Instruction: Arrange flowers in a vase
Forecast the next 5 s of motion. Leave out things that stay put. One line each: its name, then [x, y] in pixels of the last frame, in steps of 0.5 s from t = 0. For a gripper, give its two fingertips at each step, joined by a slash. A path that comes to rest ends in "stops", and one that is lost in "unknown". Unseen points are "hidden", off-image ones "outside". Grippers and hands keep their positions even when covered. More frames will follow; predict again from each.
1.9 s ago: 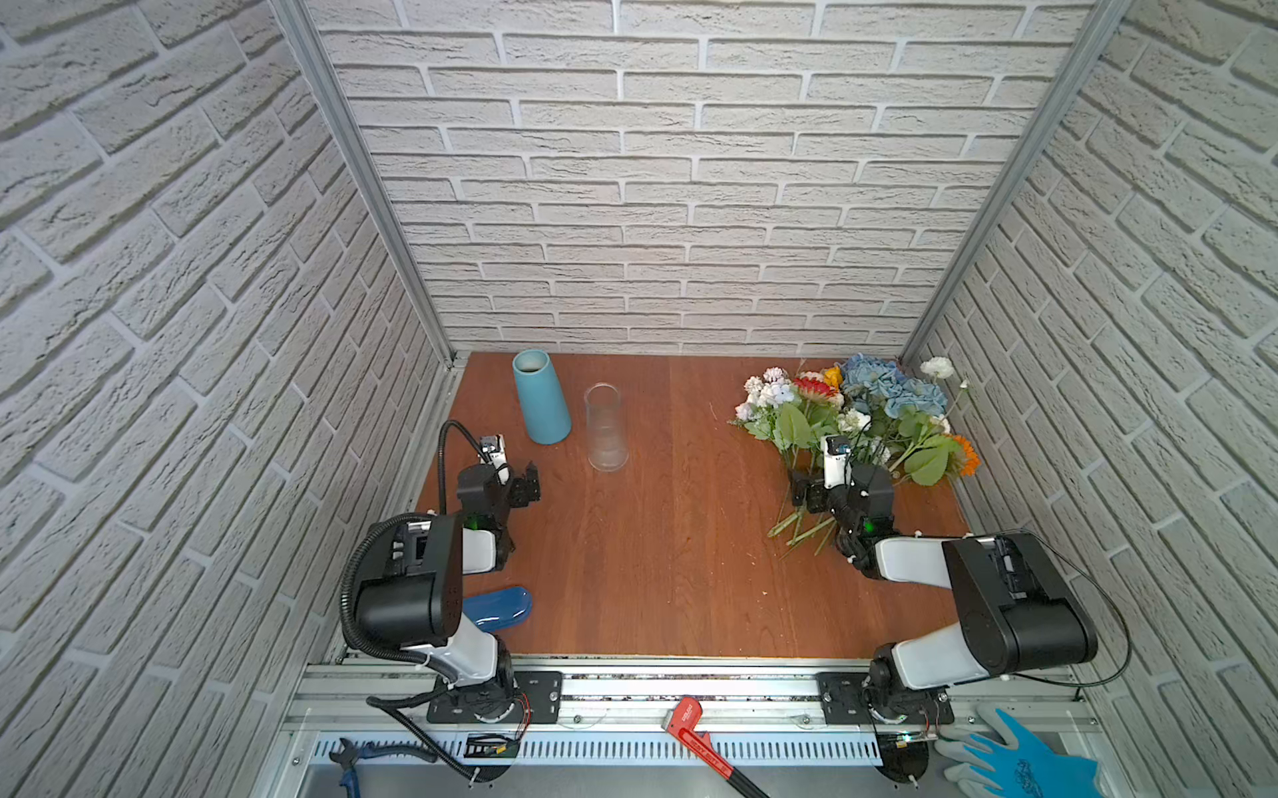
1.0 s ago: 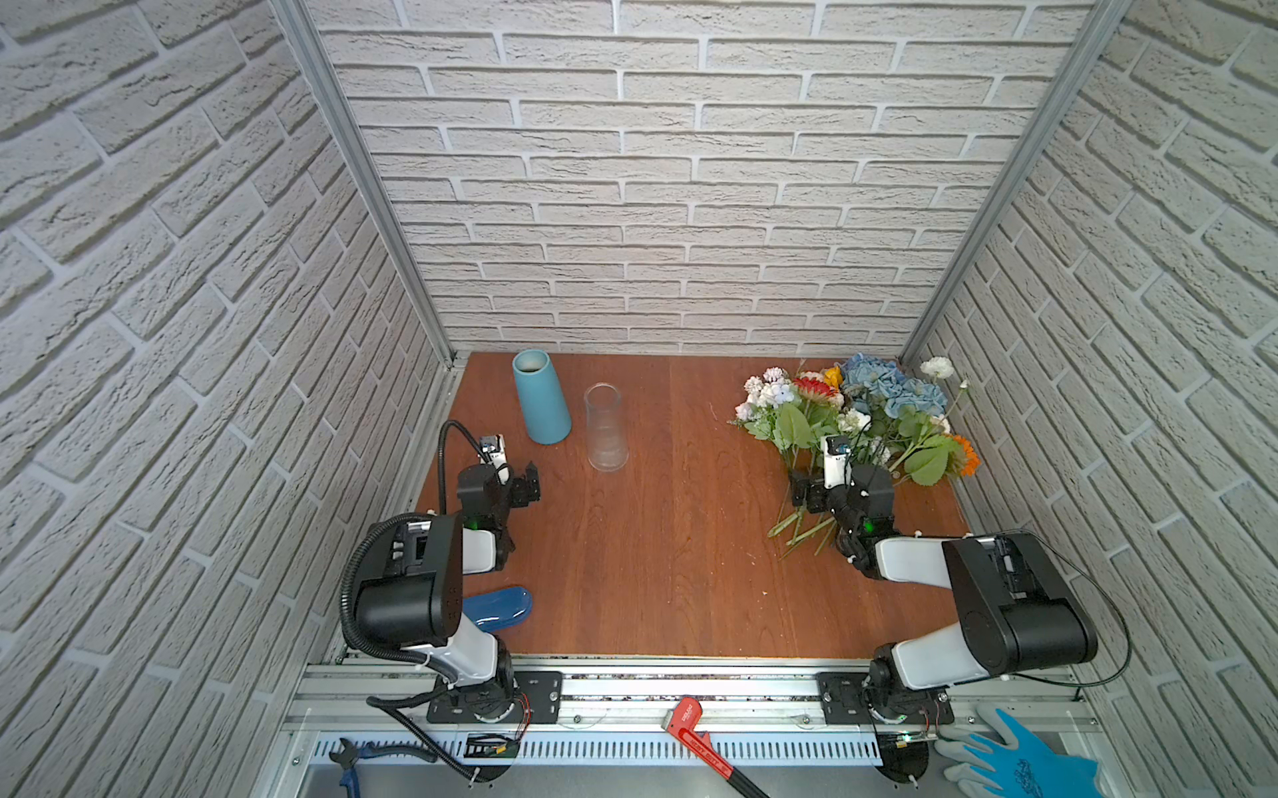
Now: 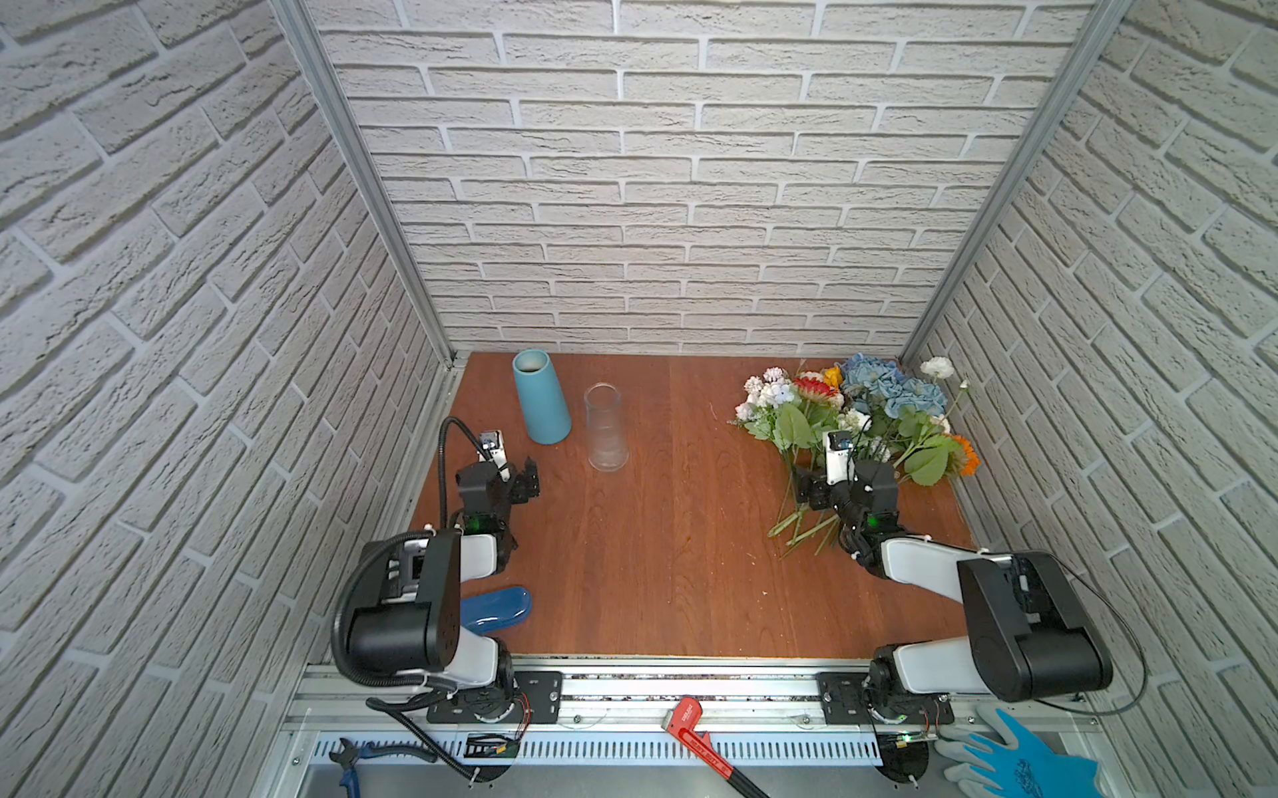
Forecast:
clear glass vase: [605, 427] [605, 427] [605, 427] [605, 427] [620, 435] [677, 462] [704, 482] stops
robot's left gripper: [480, 464]/[528, 460] [514, 424]/[567, 425] [584, 412]/[630, 424] [588, 388]/[629, 395] [606, 392]/[638, 399] [679, 420]/[711, 436] [711, 444]/[742, 465] [704, 427]/[751, 457] [634, 397]/[680, 410] [609, 411]/[650, 411] [610, 417]/[650, 415]
robot's right gripper: [794, 466]/[835, 460] [809, 426]/[859, 430] [807, 417]/[855, 427] [807, 417]/[854, 425] [804, 421]/[849, 428] [821, 431]/[865, 441] [853, 435]/[888, 448] [872, 440]/[899, 454] [823, 429]/[839, 437] [800, 461]/[813, 467] [793, 460]/[796, 462]

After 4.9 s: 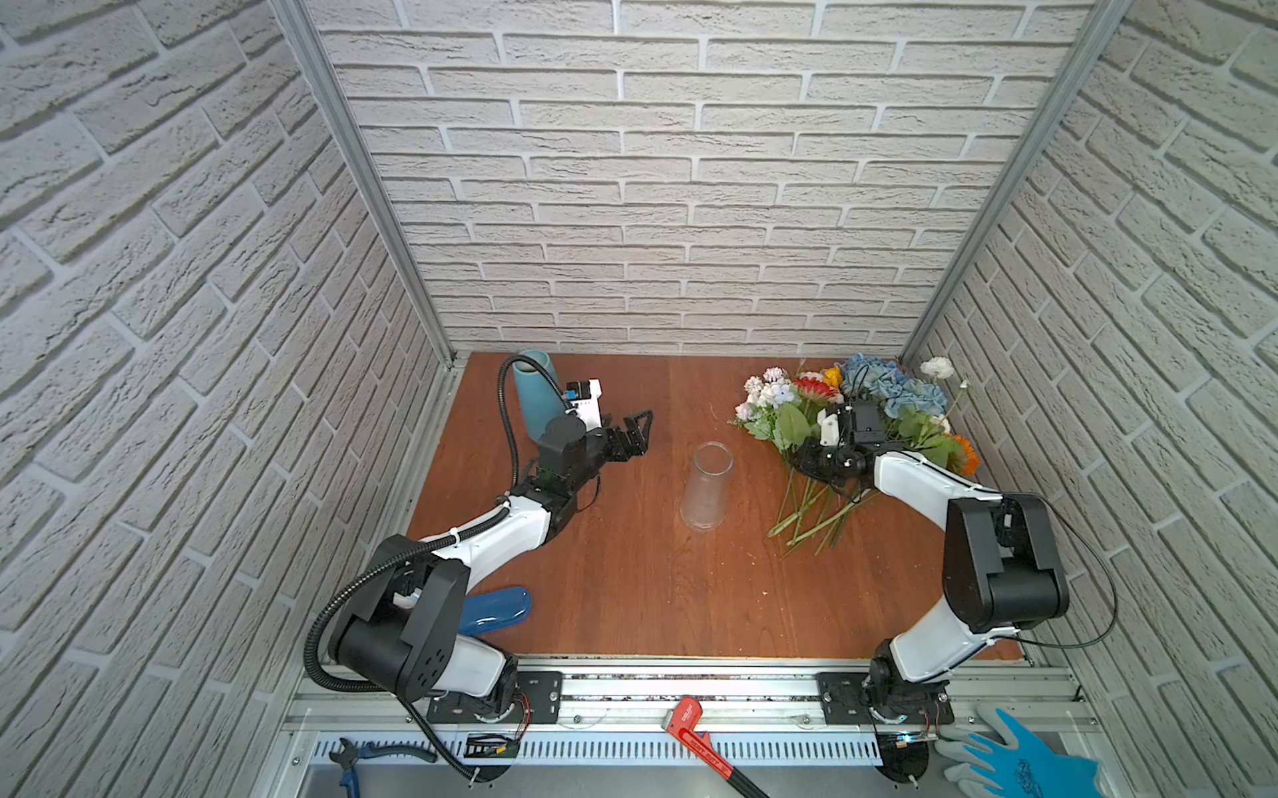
red flower with green leaves: [803, 423] [803, 423] [803, 423] [811, 412] [810, 342] [775, 344] [733, 368] [698, 392] [696, 414] [693, 437] [696, 440]
robot's left gripper: [611, 415]/[650, 413] [609, 419]/[648, 417] [606, 424]/[645, 422] [601, 423]/[641, 420] [600, 428]/[640, 425] [602, 439]/[641, 436] [613, 450]/[649, 446] stops
robot's right gripper: [791, 460]/[799, 464] [802, 451]/[804, 452] [780, 459]/[793, 465] [789, 457]/[791, 458] [793, 398]/[795, 398] [732, 392]/[735, 390] [703, 403]/[705, 401] [698, 442]/[700, 440] [693, 464]/[703, 453] [703, 468]/[714, 456] [748, 455]/[771, 441]

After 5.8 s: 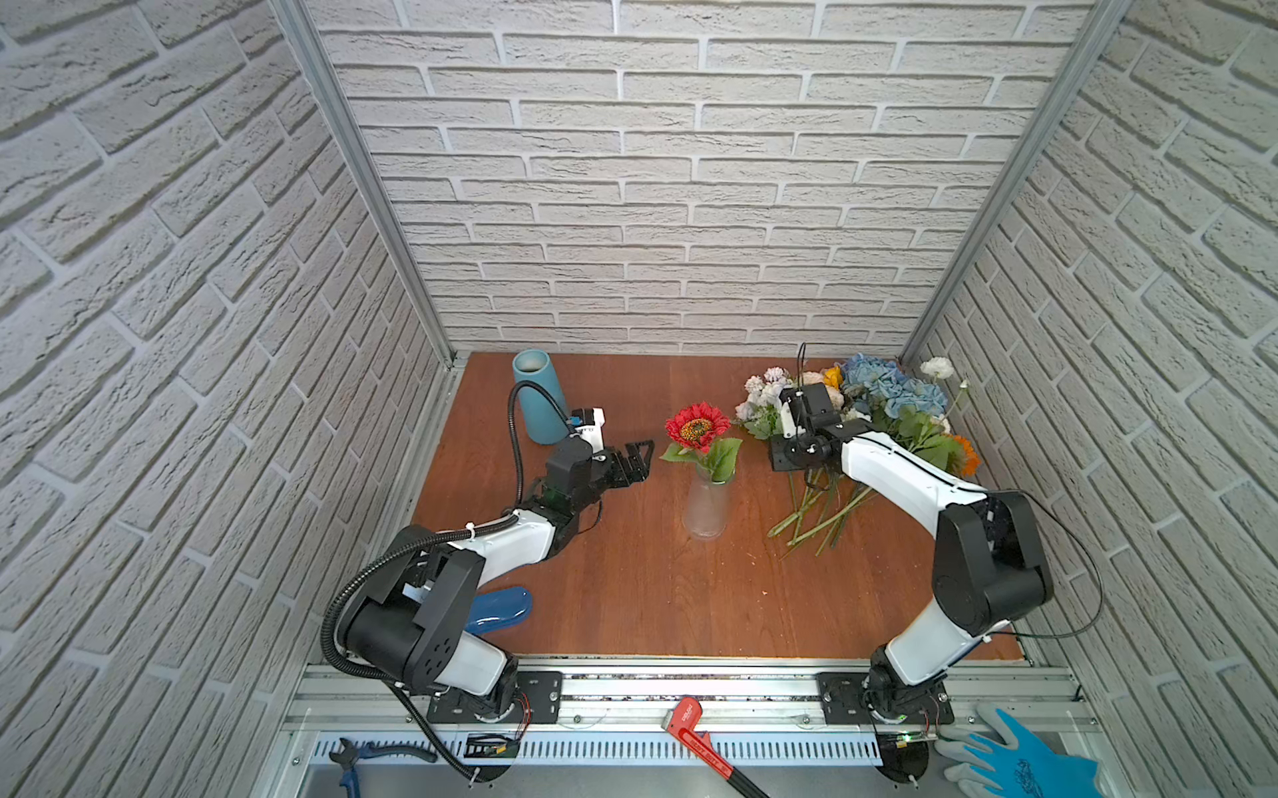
pink, white and lilac bouquet: [771, 411] [771, 411] [771, 411] [770, 397] [769, 373] [795, 313] [771, 347] [738, 397] [720, 413] [706, 441] [691, 467]
robot's right gripper: [772, 455]/[792, 454] [779, 469]/[795, 468] [782, 464]/[795, 464] [784, 465]/[787, 465] [774, 433]/[778, 433] [781, 384]/[784, 384] [756, 421]/[758, 419] [718, 451]/[719, 447] [705, 451]/[707, 447] [707, 470]/[711, 462] [708, 478]/[721, 455]

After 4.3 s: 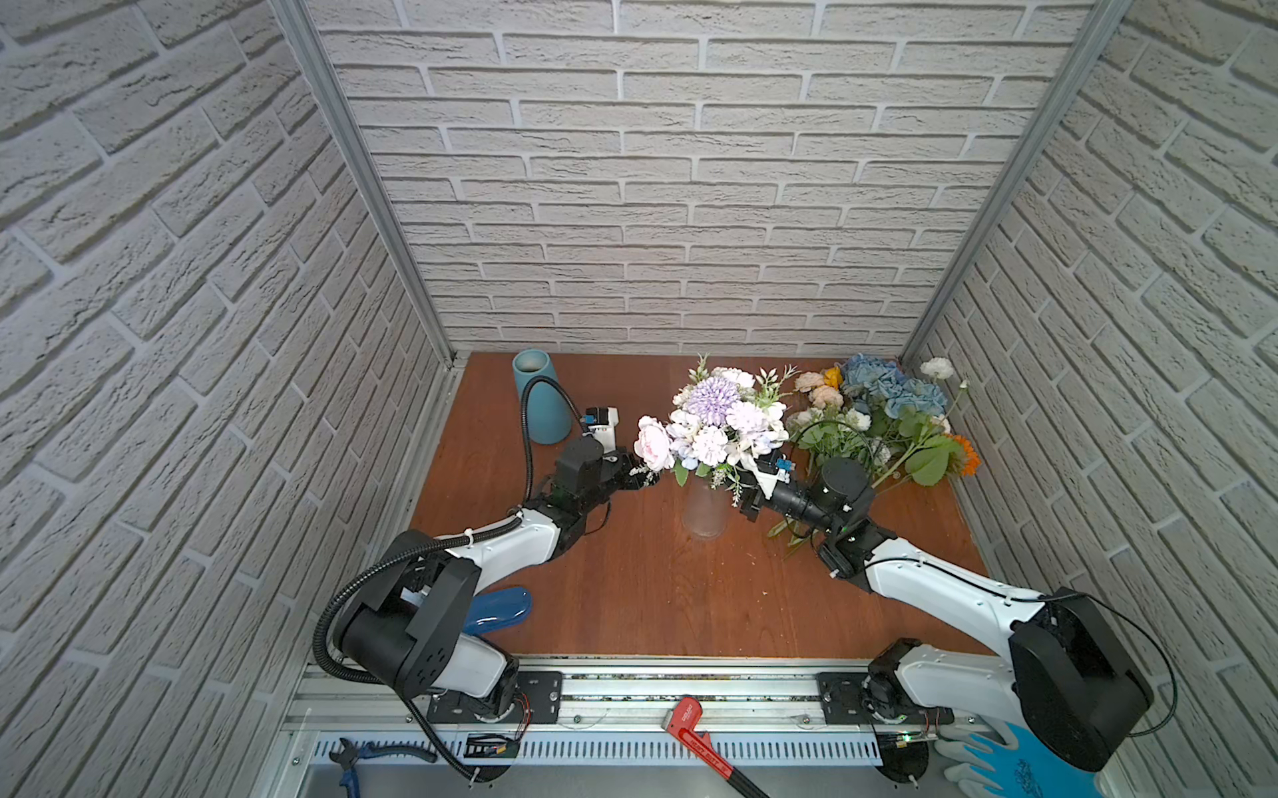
pink, white and lilac bouquet: [715, 429] [689, 463] [695, 473] stops
light blue rose bunch: [905, 419] [905, 419] [905, 419] [905, 419] [905, 419] [905, 419] [905, 419] [905, 419] [905, 416] [922, 386] [904, 379]
robot's left gripper: [627, 449]/[666, 447] [630, 449]/[668, 448] [629, 447]/[668, 446] [624, 449]/[665, 447] [609, 446]/[649, 441] stops
robot's right gripper: [705, 464]/[707, 460] [705, 478]/[717, 454] [720, 480]/[732, 460] [757, 468]/[776, 452] [829, 436]/[854, 436] [888, 455]/[906, 464] [864, 466]/[883, 476] [861, 461]/[875, 469] [863, 467]/[865, 468] [885, 437]/[887, 438] [867, 434]/[870, 435]

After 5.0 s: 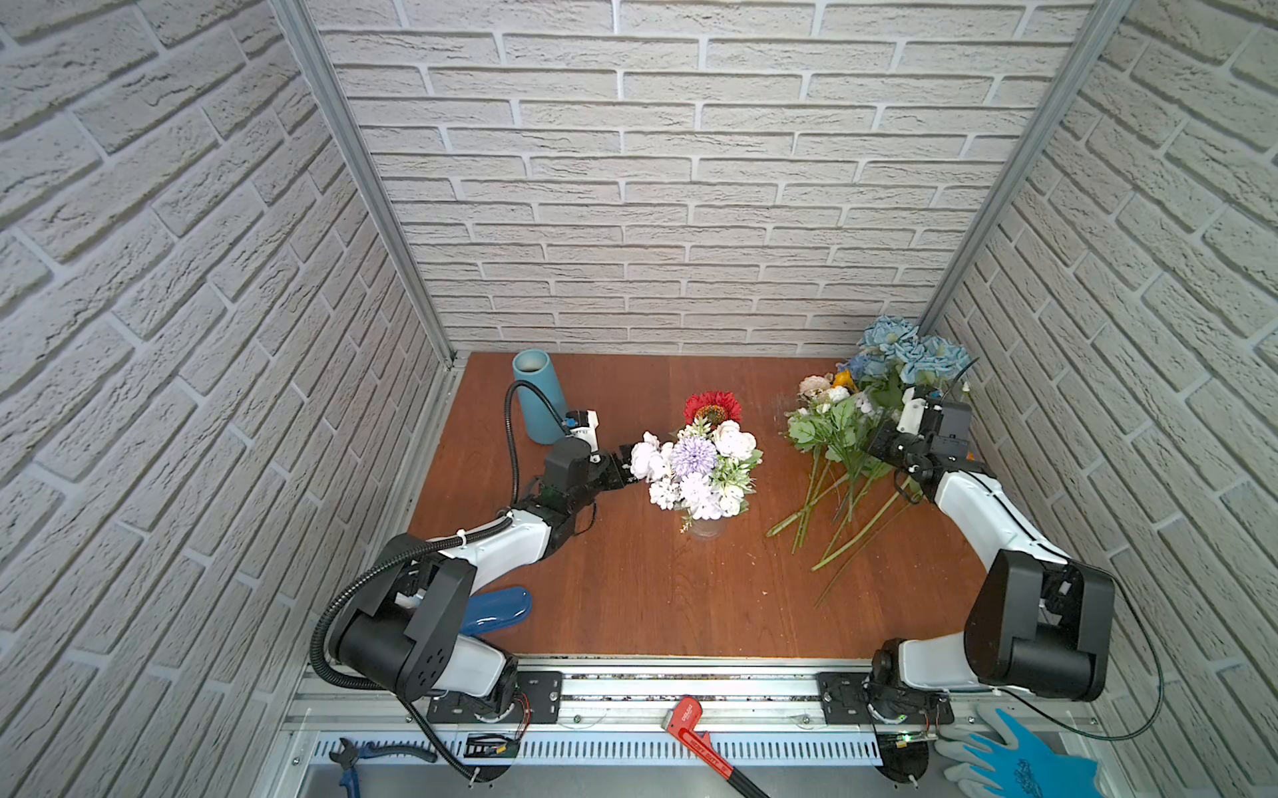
light blue rose bunch: [907, 377] [873, 403] [876, 405] [877, 405] [889, 397] [894, 344] [837, 289] [818, 287] [810, 277] [787, 306] [778, 338]
robot's left gripper: [603, 453]/[643, 447] [603, 456]/[642, 449] [603, 455]/[642, 448] [602, 455]/[641, 449] [601, 454]/[640, 447] [603, 455]/[642, 449] [608, 462]/[646, 455] [634, 471]/[671, 468] [649, 479]/[686, 477] [648, 477]/[685, 475] [636, 470]/[674, 468]
robot's right gripper: [869, 433]/[871, 434] [844, 458]/[853, 462] [844, 460]/[859, 468] [840, 470]/[851, 477] [851, 465]/[854, 467] [858, 415]/[860, 416] [799, 396]/[802, 396] [774, 391]/[776, 391] [753, 380]/[756, 379] [741, 412]/[744, 412] [733, 431]/[736, 430]

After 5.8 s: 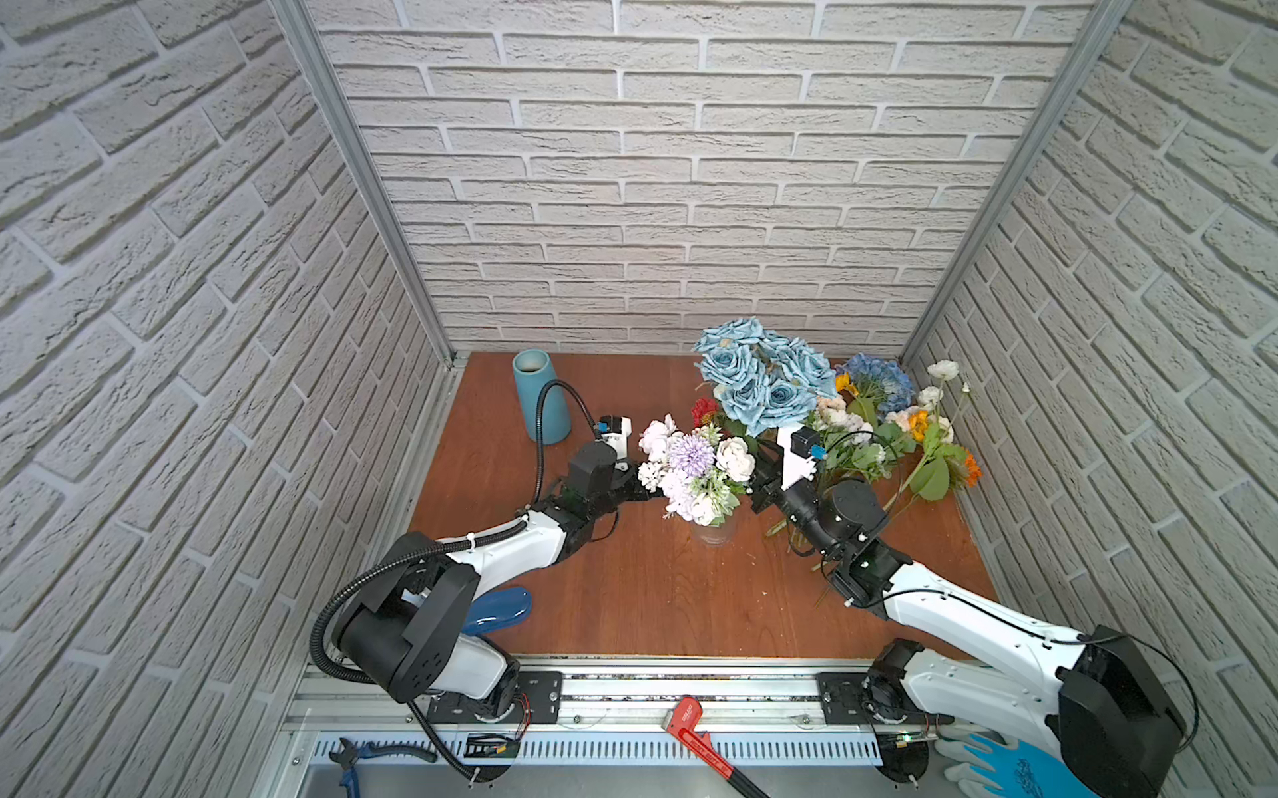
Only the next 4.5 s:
robot's right gripper: [731, 446]/[747, 437] [743, 446]/[745, 445] [734, 463]/[736, 462] [735, 475]/[756, 464] [768, 501]/[818, 491] [842, 462]/[896, 480] [899, 454]/[933, 478] [917, 477]/[939, 496] [842, 487]/[864, 502] [818, 491]/[830, 498]

